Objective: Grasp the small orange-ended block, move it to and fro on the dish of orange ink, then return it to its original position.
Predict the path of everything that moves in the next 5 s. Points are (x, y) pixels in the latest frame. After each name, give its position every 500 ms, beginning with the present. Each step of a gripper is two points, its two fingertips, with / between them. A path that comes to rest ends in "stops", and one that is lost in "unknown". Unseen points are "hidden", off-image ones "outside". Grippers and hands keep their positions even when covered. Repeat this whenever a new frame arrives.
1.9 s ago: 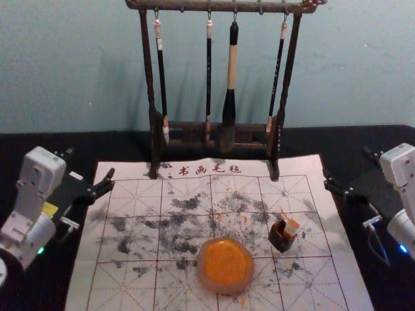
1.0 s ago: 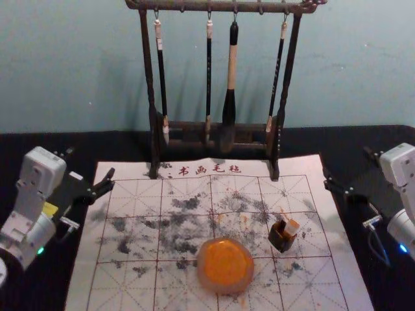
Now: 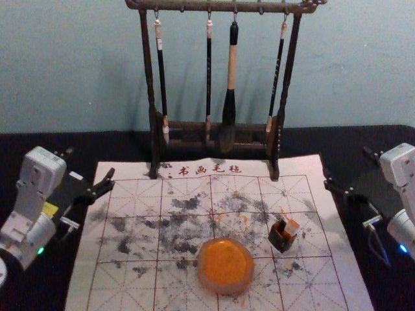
robot's right gripper: (327, 169)/(364, 148) (327, 169)/(364, 148) (325, 168)/(362, 147) (311, 197)/(344, 169) (291, 232)/(320, 202) (283, 235)/(311, 208) (279, 234)/(306, 209) (278, 235)/(305, 211) (278, 235)/(305, 211) (281, 231)/(300, 213) (288, 225)/(295, 219)

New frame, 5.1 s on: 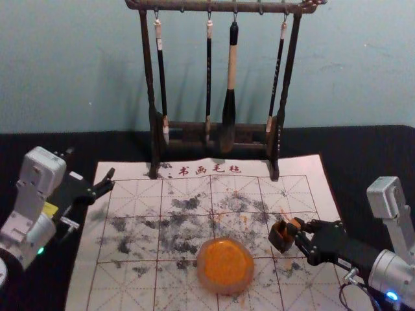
small orange-ended block: (289, 231) (289, 231) (289, 231) (289, 227) (294, 209) (276, 208) (254, 225) (241, 245) (234, 258) (228, 266) (228, 259)
robot's right gripper: (290, 225)/(295, 220) (291, 224)/(294, 221) (291, 224)/(294, 221) (291, 221)/(294, 218) (296, 202)/(300, 199) (284, 191)/(288, 188) (249, 220)/(252, 216) (241, 239)/(243, 235) (231, 253)/(233, 248) (224, 259)/(225, 254) (217, 253)/(219, 248)

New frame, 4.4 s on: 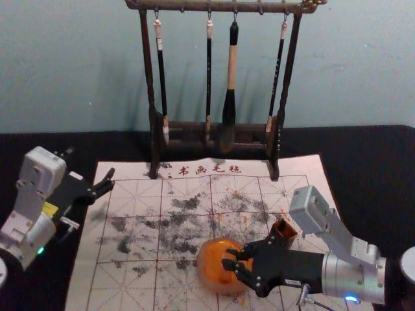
small orange-ended block: (228, 267) (228, 260) (228, 254) (229, 250) (235, 254) (236, 259) (232, 264) (230, 267) (234, 260) (238, 253) (241, 252)
robot's right gripper: (225, 259)/(227, 254) (218, 255)/(220, 250) (220, 245)/(223, 240) (232, 240)/(234, 236) (238, 241)/(241, 237) (240, 253)/(242, 248) (234, 261)/(236, 256) (228, 263)/(230, 258) (228, 256)/(230, 251) (237, 246)/(239, 242) (245, 246)/(247, 241)

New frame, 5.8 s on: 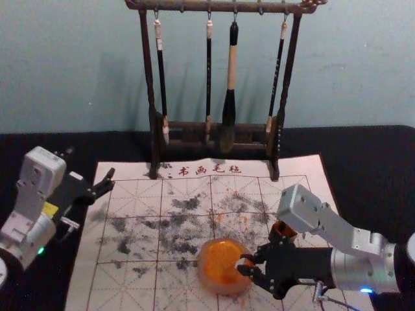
small orange-ended block: (237, 270) (233, 260) (237, 251) (244, 252) (243, 263) (237, 268) (238, 264) (241, 259) (244, 253) (243, 253) (241, 252)
robot's right gripper: (241, 265)/(242, 260) (235, 258)/(237, 253) (240, 248)/(242, 243) (248, 246)/(250, 241) (249, 259)/(251, 254) (242, 266)/(243, 260) (238, 261)/(239, 256) (242, 252)/(244, 247) (250, 251)/(251, 246) (248, 261)/(250, 256) (242, 259)/(244, 254)

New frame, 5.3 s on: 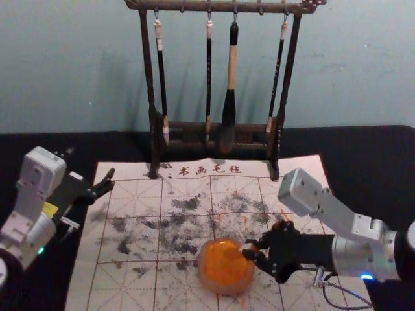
small orange-ended block: (241, 251) (265, 228) (295, 218) (300, 223) (296, 228) (292, 230) stops
robot's right gripper: (245, 250)/(247, 245) (269, 227)/(271, 222) (301, 215)/(303, 210) (307, 220)/(309, 216) (301, 226)/(303, 221) (295, 230)/(298, 226) (292, 231)/(294, 227) (292, 230)/(294, 226) (291, 230)/(294, 225) (286, 237)/(296, 219) (282, 245)/(301, 211)

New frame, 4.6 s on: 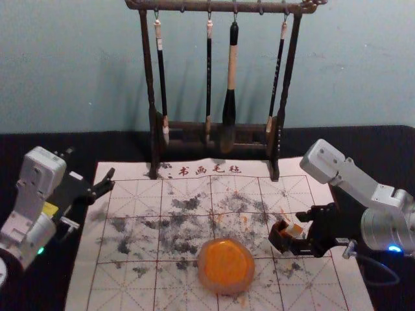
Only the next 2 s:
robot's right gripper: (285, 238)/(297, 218) (282, 245)/(301, 211) (282, 187)/(313, 160) (328, 176)/(370, 160) (335, 202)/(376, 187)

